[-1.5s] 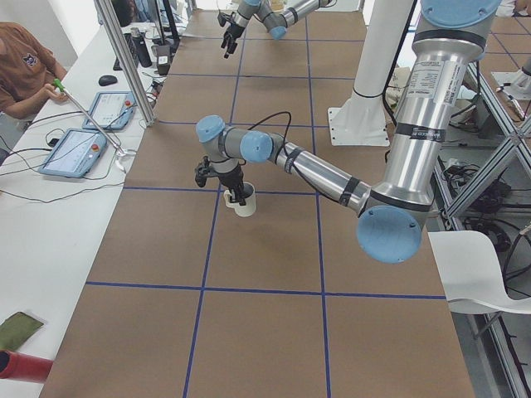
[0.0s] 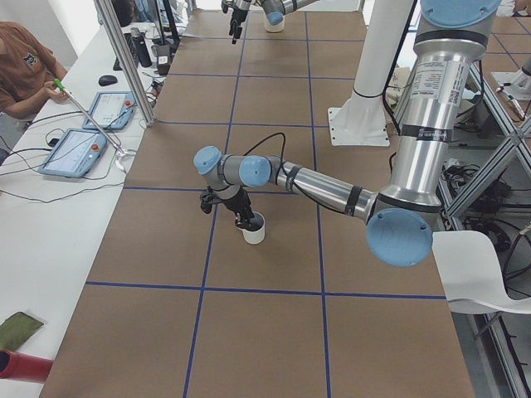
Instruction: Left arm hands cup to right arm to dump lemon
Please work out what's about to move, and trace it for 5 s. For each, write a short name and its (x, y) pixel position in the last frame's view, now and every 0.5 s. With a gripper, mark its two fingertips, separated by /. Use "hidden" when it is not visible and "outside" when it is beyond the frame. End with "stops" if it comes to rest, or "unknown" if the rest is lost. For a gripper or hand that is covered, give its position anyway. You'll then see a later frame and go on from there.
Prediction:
robot's left gripper: (252, 227)/(252, 219) (242, 217)/(245, 196) (224, 223)/(229, 199) (216, 257)/(222, 229) (220, 268)/(225, 239) (221, 272)/(225, 243) (217, 281)/(222, 252) (216, 281)/(221, 252) (220, 271)/(227, 243) (226, 274)/(232, 246) (226, 278)/(233, 249)
robot's right gripper: (236, 47)/(234, 39) (240, 38)/(237, 30) (252, 28)/(247, 20) (272, 19)/(268, 12) (276, 14)/(272, 8) (272, 10)/(268, 4) stops

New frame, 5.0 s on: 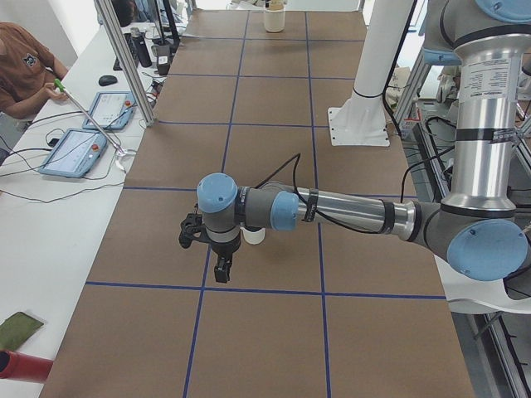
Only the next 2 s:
robot's left gripper: (226, 278)/(233, 250) (229, 287)/(234, 258) (231, 290)/(234, 261) (228, 287)/(232, 258) (227, 285)/(230, 256)

